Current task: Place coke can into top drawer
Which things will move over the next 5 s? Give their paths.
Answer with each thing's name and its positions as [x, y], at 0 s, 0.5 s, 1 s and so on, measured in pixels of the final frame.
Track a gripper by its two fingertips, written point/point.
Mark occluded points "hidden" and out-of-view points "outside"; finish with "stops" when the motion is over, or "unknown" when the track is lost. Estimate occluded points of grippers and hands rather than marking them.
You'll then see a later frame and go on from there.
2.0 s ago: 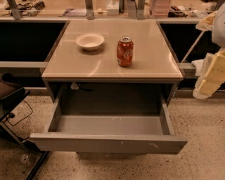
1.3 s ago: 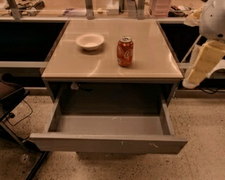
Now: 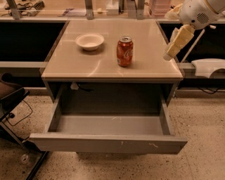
red coke can: [125, 52] [125, 52] [125, 52] [125, 52] [125, 52] [125, 52] [125, 52] [127, 52] [129, 52] [143, 35] [147, 8]
robot gripper: [166, 57]/[165, 16] [154, 58]/[151, 23] [138, 56]/[135, 28] [136, 57]/[134, 31] [132, 61]/[132, 38] [130, 60]/[131, 39] [126, 57]/[128, 44] [128, 57]/[130, 44] [130, 57]/[132, 44] [144, 41]/[148, 27] [149, 12]/[155, 0]

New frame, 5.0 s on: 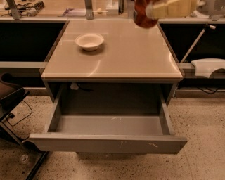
red coke can: [147, 8] [140, 3] [142, 11] [158, 39] [166, 57] [160, 68] [148, 96] [145, 104] [142, 108] [135, 113] [131, 115]
robot gripper: [149, 12]/[155, 0] [141, 4]/[149, 0] [141, 17]/[149, 0] [152, 53]/[162, 32] [160, 70]/[169, 48] [155, 80]/[163, 60] [143, 106]/[149, 89] [142, 113]/[147, 97] [139, 117]/[143, 102] [133, 121]/[137, 107] [129, 123]/[134, 109]

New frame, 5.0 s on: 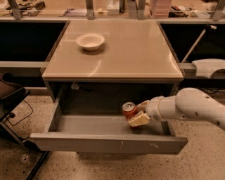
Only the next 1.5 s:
red coke can: [131, 115] [132, 113] [133, 111] [133, 109]
robot gripper: [129, 123]/[134, 109] [130, 121]/[135, 107] [130, 119]/[136, 105] [130, 117]/[137, 103]

